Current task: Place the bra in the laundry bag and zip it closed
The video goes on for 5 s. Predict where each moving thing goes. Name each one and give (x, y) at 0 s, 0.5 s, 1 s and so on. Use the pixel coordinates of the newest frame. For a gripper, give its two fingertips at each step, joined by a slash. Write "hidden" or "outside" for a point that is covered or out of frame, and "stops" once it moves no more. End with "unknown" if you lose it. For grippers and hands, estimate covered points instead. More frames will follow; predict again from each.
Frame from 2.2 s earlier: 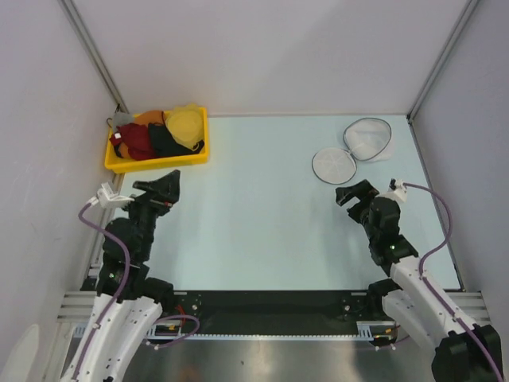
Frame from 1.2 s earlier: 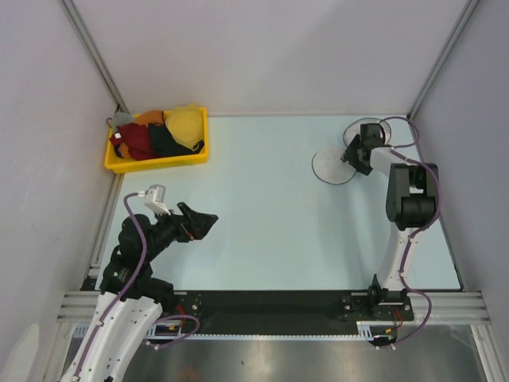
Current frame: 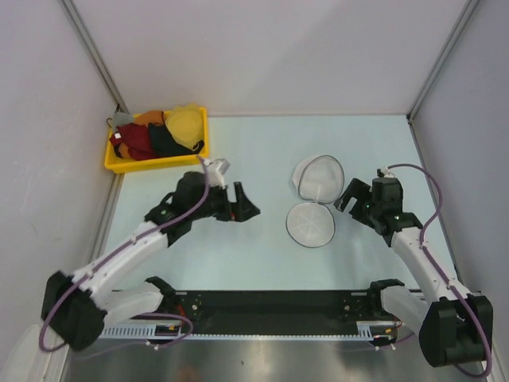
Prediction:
white mesh laundry bag: (315, 200) (315, 200) (311, 200) (301, 198) (296, 195) (293, 208) stops
yellow bra: (185, 126) (185, 126) (185, 126) (185, 126) (185, 126) (185, 126) (185, 126) (185, 126) (185, 126) (185, 126) (180, 113)
robot's left gripper: (238, 208)/(258, 210) (286, 167)/(305, 175) (307, 166)/(308, 167) (276, 160)/(276, 160) (251, 189)/(251, 189) (247, 191)/(270, 189) (195, 130)/(214, 121) (180, 132)/(189, 126) (163, 126)/(172, 122) (168, 127)/(174, 123) (172, 120)/(172, 120)
robot's right gripper: (336, 204)/(358, 215) (324, 231)/(340, 242) (326, 233)/(334, 237) (336, 219)/(336, 219) (334, 199)/(334, 199) (328, 205)/(349, 206) (332, 202)/(360, 205) (326, 205)/(352, 208) (319, 207)/(345, 209) (316, 206)/(341, 208) (315, 207)/(340, 210)

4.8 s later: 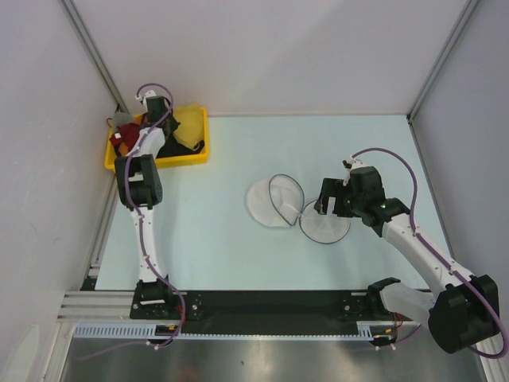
yellow bra: (185, 126) (173, 96) (202, 169) (227, 214) (239, 227) (257, 230) (271, 241) (276, 246) (278, 249) (278, 250) (273, 249)
robot's left gripper: (174, 126)/(174, 126) (162, 87)/(162, 87) (187, 153)/(187, 153) (210, 201)/(210, 201) (217, 216)/(217, 216) (221, 219)/(229, 226) (232, 212)/(240, 229) (264, 229)/(272, 247) (260, 222)/(273, 239) (271, 240)/(276, 256) (281, 245)/(281, 248)
robot's right gripper: (316, 206)/(341, 208) (309, 211)/(333, 213) (270, 213)/(292, 207) (244, 226)/(260, 217) (239, 231)/(245, 226) (261, 226)/(261, 226) (286, 239)/(286, 239) (290, 244)/(290, 244) (293, 247)/(293, 247) (294, 246)/(294, 246) (287, 248)/(287, 248)

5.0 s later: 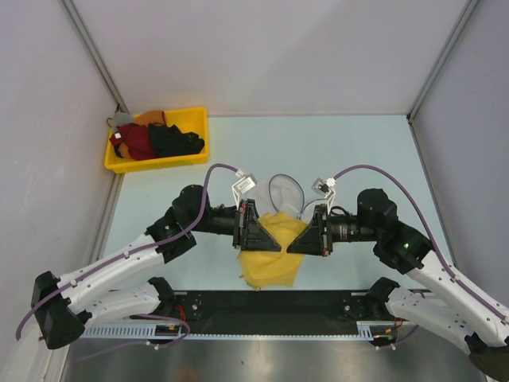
yellow bra: (273, 250) (271, 234) (282, 219) (265, 234) (249, 257) (248, 261) (246, 263) (253, 256) (298, 206) (316, 197) (306, 197)
robot's left gripper: (281, 246)/(281, 248) (274, 225)/(274, 225) (303, 210)/(303, 210) (271, 228)/(271, 228) (257, 253)/(257, 253) (256, 256)/(256, 256) (255, 257)/(255, 257) (241, 221)/(247, 246) (241, 182)/(255, 186) (259, 179)/(278, 182) (266, 179)/(272, 180)
robot's right gripper: (287, 248)/(287, 248) (310, 212)/(332, 217) (332, 217)/(351, 229) (311, 232)/(322, 216) (263, 253)/(268, 222) (255, 264)/(254, 232) (254, 268)/(252, 256) (259, 251)/(259, 251) (308, 207)/(308, 207) (324, 202)/(324, 202) (314, 202)/(314, 202)

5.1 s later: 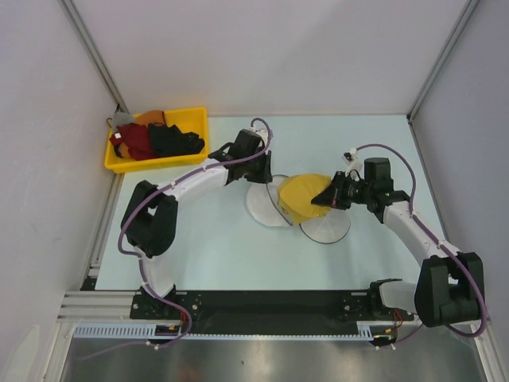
yellow bra: (305, 197) (298, 200) (291, 197) (285, 194) (280, 194) (273, 197) (276, 199) (284, 200) stops
robot's left gripper: (268, 180)/(272, 180) (273, 182)/(273, 182) (284, 189)/(284, 189) (246, 176)/(254, 176) (244, 196)/(247, 196) (250, 199)/(252, 199) (239, 197)/(249, 196) (239, 185)/(250, 185) (287, 181)/(291, 183) (301, 196)/(301, 197) (293, 201)/(293, 201)
robot's right gripper: (313, 201)/(313, 201) (306, 204)/(306, 204) (291, 200)/(291, 200) (287, 198)/(287, 198) (283, 200)/(283, 200) (269, 206)/(269, 206) (266, 207)/(272, 210) (276, 202)/(297, 205) (324, 181)/(346, 192) (349, 214)/(357, 219) (351, 209)/(351, 209)

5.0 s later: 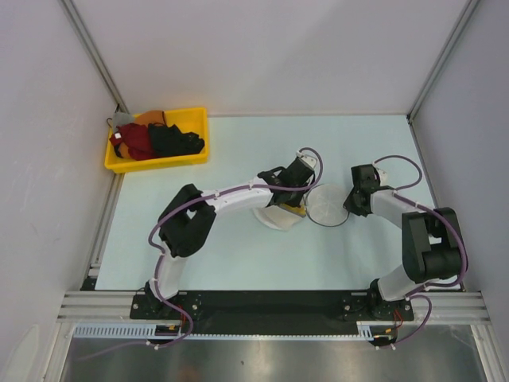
white mesh laundry bag: (301, 205) (301, 199) (301, 191) (309, 189) (324, 197) (325, 206) stops
yellow bra: (285, 202) (288, 200) (287, 199) (291, 199) (300, 196) stops
black bra: (173, 141) (173, 141) (173, 141) (173, 141) (173, 141) (173, 141) (173, 141) (173, 141) (176, 137) (178, 126) (226, 200)
robot's left gripper: (294, 199)/(295, 200) (286, 200)/(286, 200) (289, 202)/(289, 203) (294, 200)/(296, 200) (285, 172)/(304, 179) (186, 170)/(209, 163) (159, 159)/(175, 148) (147, 132)/(162, 125) (155, 134)/(155, 134) (151, 102)/(151, 102) (215, 186)/(215, 186)
robot's right gripper: (350, 209)/(350, 209) (347, 191)/(347, 191) (346, 171)/(346, 171) (365, 167)/(365, 167) (377, 190)/(377, 190) (363, 196)/(385, 208) (333, 190)/(361, 195) (324, 197)/(351, 200) (323, 200)/(351, 202) (316, 203)/(342, 205) (292, 223)/(316, 220)

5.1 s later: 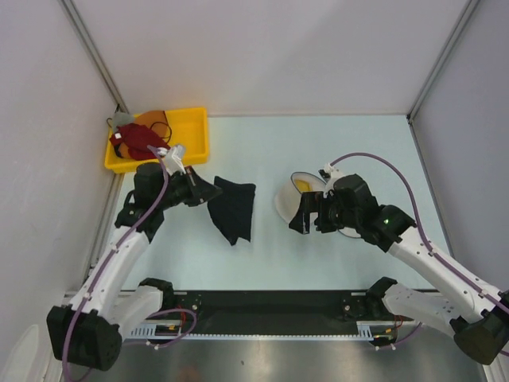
black bra: (232, 208) (247, 242) (240, 241) (237, 239) (242, 244) (240, 249) (240, 247) (240, 247) (239, 239) (227, 205) (228, 205)
robot's left gripper: (220, 189)/(220, 189) (235, 217)/(235, 217) (221, 215)/(221, 215) (215, 214)/(215, 214) (232, 218)/(232, 218) (215, 218)/(233, 216) (201, 228)/(220, 219) (216, 238)/(223, 232) (219, 222)/(219, 222) (210, 193)/(210, 193) (214, 193)/(214, 193)
robot's right gripper: (291, 224)/(314, 221) (295, 224)/(319, 223) (281, 226)/(306, 226) (253, 241)/(275, 238) (246, 237)/(265, 229) (254, 240)/(273, 233) (260, 241)/(279, 234) (262, 243)/(280, 236) (256, 240)/(276, 241) (234, 229)/(251, 229) (228, 217)/(243, 217)

